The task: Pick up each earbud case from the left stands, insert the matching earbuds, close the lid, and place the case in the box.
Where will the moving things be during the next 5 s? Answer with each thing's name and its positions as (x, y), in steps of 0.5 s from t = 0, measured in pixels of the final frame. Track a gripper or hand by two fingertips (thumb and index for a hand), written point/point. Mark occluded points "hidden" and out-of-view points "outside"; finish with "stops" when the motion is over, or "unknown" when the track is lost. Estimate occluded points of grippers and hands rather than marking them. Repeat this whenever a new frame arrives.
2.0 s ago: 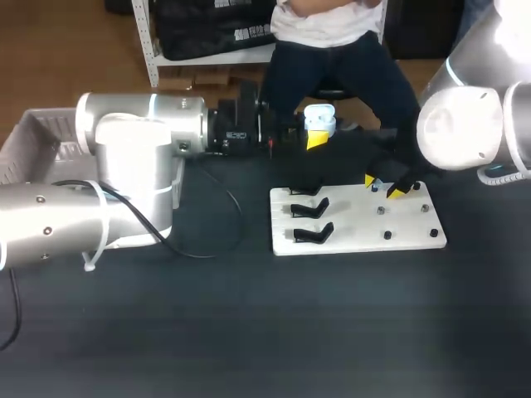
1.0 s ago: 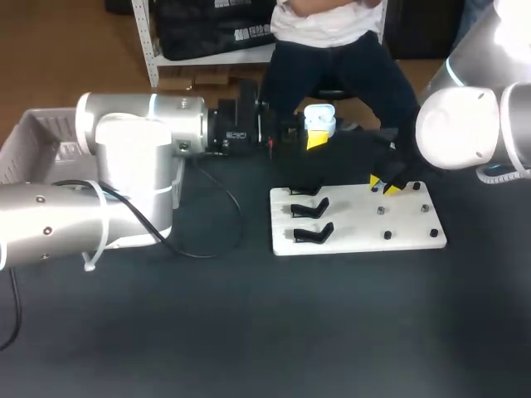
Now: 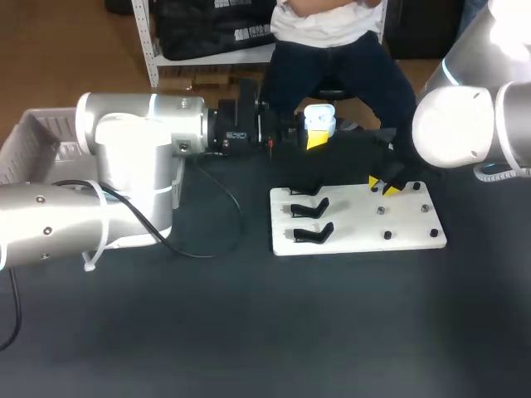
light blue earbud: (378, 185) (377, 184) (384, 173) (394, 167) (386, 161) (363, 146) (341, 126) (330, 115) (327, 115) (324, 114) (322, 114)
robot's right gripper: (374, 188)/(385, 194) (374, 187)/(382, 191) (380, 174)/(388, 177) (395, 170)/(403, 171) (385, 162)/(393, 160) (352, 146)/(360, 143) (332, 126)/(339, 122) (323, 112)/(330, 108) (321, 115)/(329, 111) (318, 115)/(326, 112) (316, 114)/(324, 110)

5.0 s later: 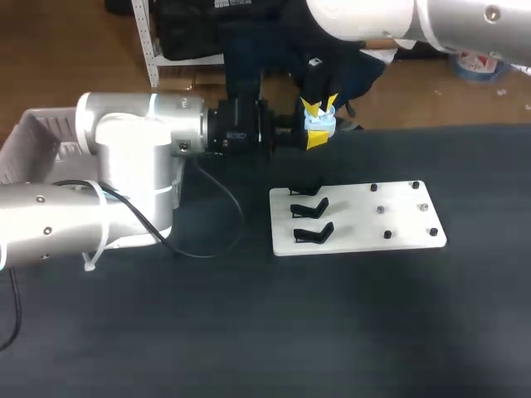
hand on the right: outside outside (326, 116)/(329, 126) (326, 121)/(330, 132) (327, 127)/(330, 137) (327, 131)/(331, 142) stops
robot's right gripper: (316, 114)/(324, 110) (316, 118)/(323, 114) (315, 119)/(322, 115) (314, 122)/(321, 118) (314, 123)/(320, 119) (314, 123)/(320, 119) (311, 125)/(321, 119) (312, 123)/(322, 116) (312, 124)/(324, 117) (312, 115)/(325, 108) (317, 115)/(324, 112)

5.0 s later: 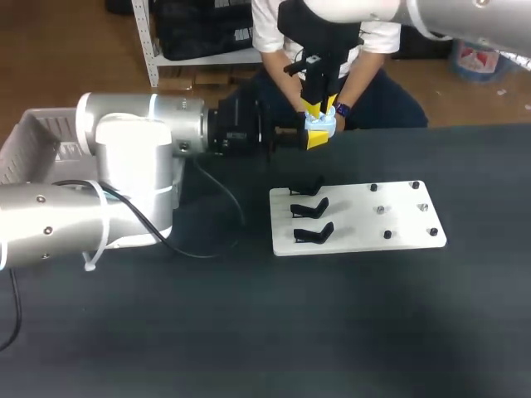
light blue earbud case: (320, 121) (319, 121) (319, 121) (320, 121) (320, 122) (320, 123) (320, 123) (305, 114) (250, 94) (162, 94) (126, 107)
robot's left gripper: (325, 126)/(327, 135) (325, 126)/(327, 135) (325, 126)/(327, 135) (325, 126)/(327, 135) (325, 126)/(327, 135) (325, 126)/(327, 135) (325, 126)/(327, 135) (325, 126)/(327, 135) (256, 92)/(258, 101) (158, 91)/(161, 100) (132, 121)/(135, 129)
robot's right gripper: (317, 115)/(324, 112) (329, 129)/(329, 128) (324, 126)/(324, 126) (322, 116)/(322, 116) (319, 80)/(324, 78) (322, 99)/(331, 97) (322, 107)/(333, 104) (344, 87)/(364, 84) (369, 113)/(419, 110) (369, 126)/(421, 124) (364, 138)/(417, 136)

